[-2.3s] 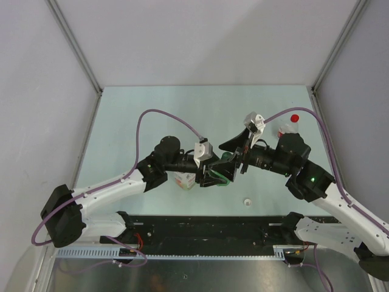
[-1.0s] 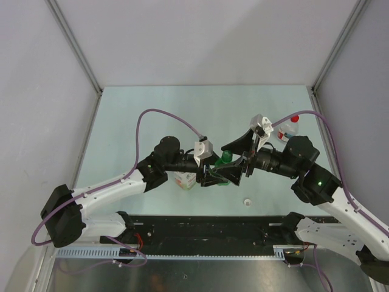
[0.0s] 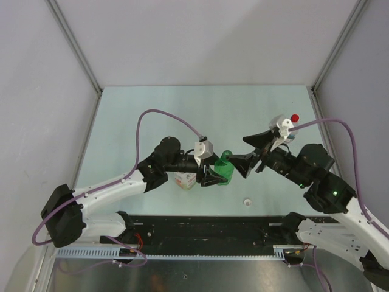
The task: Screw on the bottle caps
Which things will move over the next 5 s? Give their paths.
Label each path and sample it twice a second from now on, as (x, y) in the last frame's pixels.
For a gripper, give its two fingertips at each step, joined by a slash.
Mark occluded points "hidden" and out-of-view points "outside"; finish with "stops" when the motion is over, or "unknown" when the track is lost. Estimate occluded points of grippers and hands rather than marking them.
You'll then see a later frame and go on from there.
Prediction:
robot's left gripper: (226, 165)/(227, 179) (226, 163)/(229, 176) (226, 166)/(229, 179) (227, 167)/(230, 180) (227, 167)/(230, 180) (228, 167)/(230, 180) (228, 167)/(230, 180) (227, 169)/(229, 182) (224, 170)/(227, 183) (224, 164)/(228, 177) (225, 159)/(233, 171)
robot's right gripper: (227, 155)/(243, 138) (233, 154)/(250, 148) (232, 157)/(247, 155) (229, 158)/(243, 157) (230, 160)/(243, 159) (230, 160)/(241, 159) (231, 160)/(239, 159) (231, 161)/(238, 161) (229, 163)/(236, 163) (230, 158)/(237, 159) (234, 154)/(240, 155)

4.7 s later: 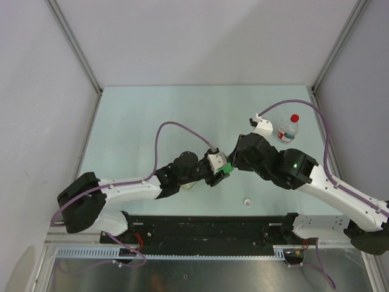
green bottle: (226, 165) (227, 163) (229, 161) (228, 166) (227, 175) (225, 191) (225, 196) (225, 192) (226, 181) (226, 173) (226, 167)
robot's left gripper: (224, 161)/(230, 174) (226, 158)/(234, 169) (228, 157)/(236, 168) (228, 160)/(235, 172) (227, 170)/(231, 183) (227, 191)/(226, 205) (229, 194)/(226, 208) (229, 194)/(226, 208) (227, 176)/(229, 190) (224, 167)/(230, 180) (225, 165)/(231, 177)
robot's right gripper: (231, 156)/(238, 157) (235, 152)/(241, 154) (235, 151)/(242, 153) (236, 157)/(243, 158) (229, 166)/(235, 165) (227, 186)/(231, 182) (227, 190)/(230, 184) (227, 191)/(229, 184) (229, 172)/(233, 168) (230, 162)/(236, 161) (232, 159)/(238, 159)

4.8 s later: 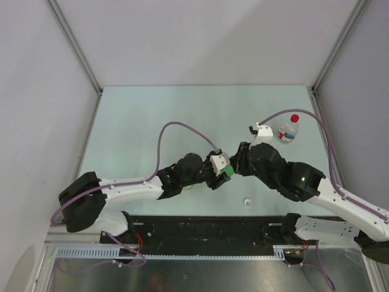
green bottle: (226, 168) (226, 164) (227, 160) (224, 160) (223, 164) (224, 167) (225, 168) (226, 169) (226, 170) (221, 175) (221, 179)
green bottle cap: hidden hidden (250, 217) (250, 219) (250, 220) (250, 220) (250, 220) (250, 220) (249, 219) (244, 209) (240, 196)
robot's left gripper: (225, 165)/(231, 178) (229, 160)/(236, 172) (232, 156)/(239, 169) (221, 156)/(229, 167) (220, 163)/(227, 175) (222, 166)/(228, 177) (223, 166)/(230, 177) (223, 168)/(230, 179) (224, 168)/(230, 180) (223, 168)/(231, 183) (221, 163)/(231, 182)
robot's right gripper: (231, 160)/(237, 159) (228, 161)/(241, 160) (228, 162)/(242, 158) (233, 165)/(251, 162) (249, 185)/(262, 187) (253, 216)/(260, 218) (251, 215)/(256, 216) (251, 217)/(256, 218) (253, 219)/(253, 219) (249, 210)/(249, 210) (244, 195)/(244, 195)

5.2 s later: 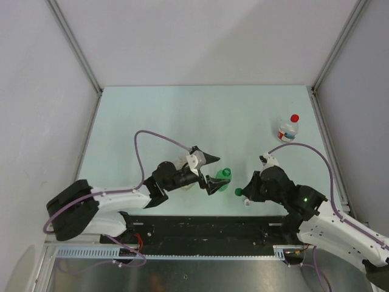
green bottle cap: (238, 192) (226, 175) (220, 168) (219, 172) (218, 176) (216, 177) (215, 177) (212, 174) (210, 171) (209, 170) (209, 163)
robot's left gripper: (220, 159)/(230, 179) (218, 165)/(220, 190) (219, 173)/(216, 188) (218, 177)/(215, 187) (218, 179)/(216, 184) (217, 178)/(216, 182) (217, 177)/(215, 182) (214, 173)/(213, 178) (211, 169)/(211, 174) (209, 168)/(210, 173) (208, 166)/(210, 171)
robot's right gripper: (243, 191)/(243, 191) (226, 175)/(226, 175) (217, 173)/(217, 173) (218, 173)/(218, 173) (216, 175)/(216, 175) (217, 175)/(217, 173) (220, 179)/(225, 157) (223, 195)/(231, 176) (220, 189)/(229, 172) (213, 187)/(219, 172) (212, 187)/(216, 176)

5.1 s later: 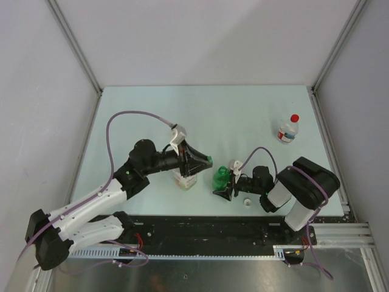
green bottle: (221, 179) (215, 175) (216, 167) (217, 167) (221, 167) (231, 164) (231, 168) (226, 176) (225, 180) (226, 182) (227, 183)
green bottle cap: (210, 160) (215, 143) (216, 141) (214, 139) (213, 138) (217, 140) (211, 144) (208, 157) (213, 173) hidden hidden
robot's left gripper: (209, 159)/(212, 163) (221, 144)/(225, 148) (214, 140)/(220, 142) (212, 139)/(218, 141) (208, 137)/(214, 139) (217, 141)/(220, 147) (210, 137)/(209, 145) (209, 162)/(206, 170) (207, 167)/(203, 174) (208, 172)/(205, 179) (211, 173)/(207, 180)
robot's right gripper: (212, 190)/(216, 178) (206, 182)/(211, 169) (209, 178)/(217, 166) (211, 180)/(219, 169) (217, 183)/(225, 172) (228, 173)/(237, 161) (228, 183)/(235, 169) (227, 185)/(233, 171) (224, 190)/(229, 175) stops

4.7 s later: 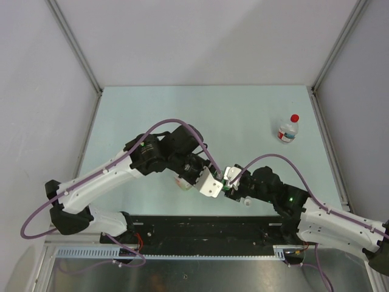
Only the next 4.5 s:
green bottle: (226, 182) (229, 183) (231, 186) (232, 187) (233, 188) (234, 188) (233, 186) (234, 182) (237, 176) (242, 174)
robot's left gripper: (210, 172)/(206, 179) (211, 174)/(207, 180) (210, 178)/(206, 184) (211, 179)/(207, 185) (212, 176)/(208, 182) (212, 175)/(208, 181) (221, 165)/(209, 187) (229, 156)/(218, 182) (233, 150)/(225, 177) (236, 138)/(232, 167)
robot's right gripper: (222, 188)/(227, 174) (224, 192)/(229, 178) (226, 194)/(230, 180) (227, 195)/(231, 180) (226, 196)/(231, 181) (226, 196)/(232, 182) (224, 193)/(229, 178) (220, 186)/(227, 170) (225, 181)/(233, 166) (231, 182)/(238, 166)

